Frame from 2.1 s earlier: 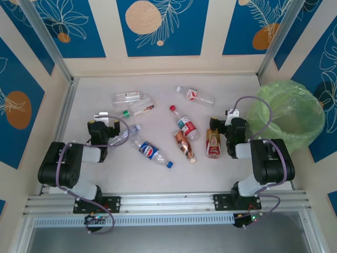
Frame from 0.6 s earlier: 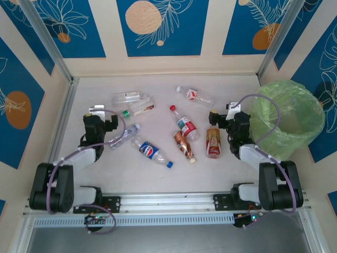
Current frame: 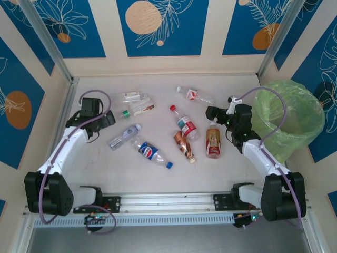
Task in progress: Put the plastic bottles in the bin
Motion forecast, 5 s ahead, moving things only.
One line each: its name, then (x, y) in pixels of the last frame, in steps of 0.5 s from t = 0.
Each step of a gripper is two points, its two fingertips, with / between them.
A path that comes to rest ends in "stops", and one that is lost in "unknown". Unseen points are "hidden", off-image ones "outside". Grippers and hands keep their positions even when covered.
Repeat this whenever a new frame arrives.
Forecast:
clear bluish bottle with white cap: (124, 137) (124, 137) (125, 137) (125, 137) (126, 137) (125, 130) (136, 122) (161, 123) (173, 124) (176, 122) (180, 119)
robot's left gripper: (90, 124)/(108, 117) (105, 141)/(124, 138) (105, 140)/(124, 142) (113, 141)/(127, 143) (117, 142)/(127, 144) (117, 141)/(127, 142) (126, 133)/(134, 134) (154, 136)/(161, 140) (168, 133)/(173, 137) (172, 128)/(178, 132) (171, 126)/(180, 133)
robot's right gripper: (215, 106)/(232, 110) (214, 105)/(230, 111) (215, 103)/(232, 109) (216, 104)/(232, 111) (216, 105)/(232, 111) (214, 106)/(231, 113) (209, 101)/(223, 110) (183, 104)/(195, 111) (178, 103)/(189, 108) (176, 102)/(186, 106) (182, 102)/(189, 104)

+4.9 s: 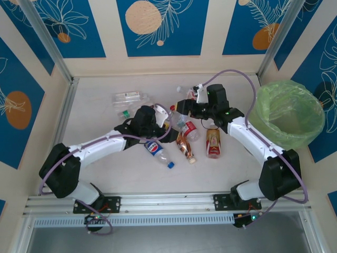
clear bluish bottle with white cap: (177, 121) (194, 110) hidden hidden hidden hidden hidden hidden hidden hidden hidden
robot's left gripper: (172, 127)/(180, 132) (164, 121)/(177, 132) (141, 116)/(160, 119) (136, 116)/(155, 115) (135, 118)/(154, 117) (129, 129)/(147, 125) (132, 136)/(150, 129) (136, 142)/(153, 132) (136, 148)/(150, 135) (138, 147)/(150, 136) (139, 146)/(147, 138)
robot's right gripper: (180, 103)/(187, 106) (195, 96)/(203, 98) (237, 79)/(249, 81) (282, 73)/(296, 79) (290, 85)/(312, 97) (275, 83)/(298, 96) (231, 87)/(252, 92) (213, 87)/(230, 90) (207, 96)/(223, 99) (205, 97)/(222, 100) (204, 98)/(220, 102)

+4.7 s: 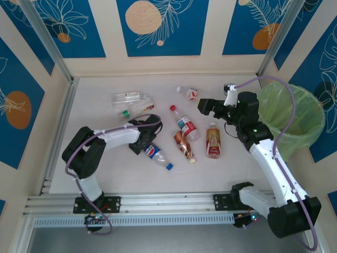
Pepsi bottle with blue cap: (153, 151) (153, 151) (155, 148) (160, 142) (168, 135) (171, 133) (171, 133) (171, 132) (171, 131) (173, 131) (182, 126)
robot's left gripper: (138, 147)/(149, 136) (140, 145)/(148, 137) (141, 140)/(149, 134) (148, 131)/(156, 125) (165, 118)/(173, 114) (169, 117)/(176, 113) (169, 117)/(177, 113) (169, 116)/(177, 113) (163, 116)/(177, 110) (166, 109)/(177, 102) (154, 106)/(167, 99)
robot's right gripper: (205, 97)/(221, 100) (204, 100)/(221, 104) (198, 113)/(215, 116) (183, 132)/(197, 133) (172, 135)/(184, 136) (167, 129)/(181, 130) (166, 131)/(176, 132) (167, 131)/(175, 132) (167, 129)/(174, 130) (167, 130)/(173, 131) (176, 126)/(182, 126)

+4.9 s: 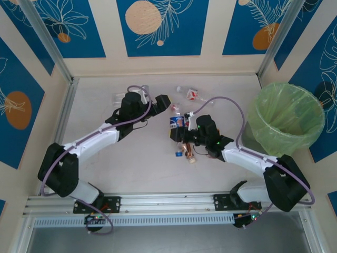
Pepsi bottle with blue cap: (177, 130) (204, 111) (230, 93) (263, 91) (295, 88) (306, 89) hidden hidden (287, 125) stops
robot's left gripper: (158, 105)/(169, 98) (139, 110)/(155, 103) (137, 112)/(153, 106) (142, 115)/(158, 109) (147, 112)/(162, 107) (149, 113)/(164, 108) (150, 111)/(165, 106) (149, 112)/(165, 106) (142, 113)/(157, 107) (133, 109)/(151, 104) (131, 105)/(149, 107)
robot's right gripper: (173, 128)/(179, 128) (192, 113)/(199, 113) (226, 94)/(235, 96) (262, 89)/(272, 93) (301, 92)/(311, 99) (304, 97)/(315, 103) (306, 100)/(324, 112) (293, 96)/(315, 111) (268, 96)/(289, 108) (253, 97)/(273, 108) (240, 102)/(259, 109)

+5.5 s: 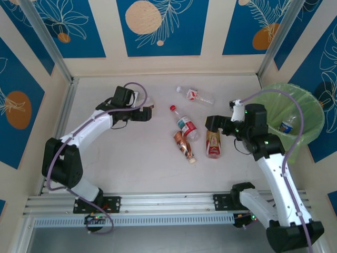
tea bottle with gold and red label: (213, 141) (213, 141) (213, 141) (213, 141) (215, 134) (216, 127) (221, 112) (244, 99) (273, 87) (280, 94) (284, 104)
robot's left gripper: (131, 112)/(148, 113) (139, 116)/(155, 116) (147, 121)/(162, 120) (148, 126)/(165, 127) (148, 129)/(164, 129) (157, 127)/(171, 132) (161, 128)/(173, 139) (161, 124)/(173, 137) (160, 124)/(172, 137) (159, 124)/(171, 138) (157, 123)/(170, 136)
robot's right gripper: (212, 117)/(229, 120) (211, 130)/(230, 133) (210, 136)/(229, 138) (211, 138)/(226, 139) (212, 138)/(225, 139) (214, 128)/(226, 130) (219, 109)/(233, 111) (242, 94)/(256, 98) (273, 81)/(287, 89) (289, 82)/(302, 91) (288, 94)/(301, 104)

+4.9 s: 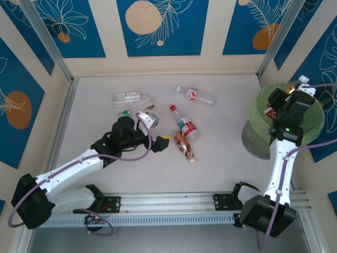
tea bottle with gold and red label: (285, 99) (276, 121) (275, 122) hidden hidden hidden hidden (273, 124) stops
robot's left gripper: (158, 123)/(170, 136) (157, 123)/(170, 136) (149, 120)/(165, 130) (142, 117)/(160, 125) (122, 117)/(142, 120) (99, 118)/(119, 118) (111, 108)/(127, 113) (117, 109)/(129, 117) (118, 111)/(127, 117) (121, 114)/(128, 119) (124, 114)/(129, 118)
robot's right gripper: (288, 94)/(301, 104) (283, 95)/(301, 112) (276, 95)/(294, 110) (259, 89)/(279, 101) (244, 92)/(265, 100) (228, 102)/(247, 107) (223, 103)/(239, 109) (224, 100)/(240, 107) (224, 100)/(240, 107) (225, 100)/(242, 107) (225, 102)/(243, 110)

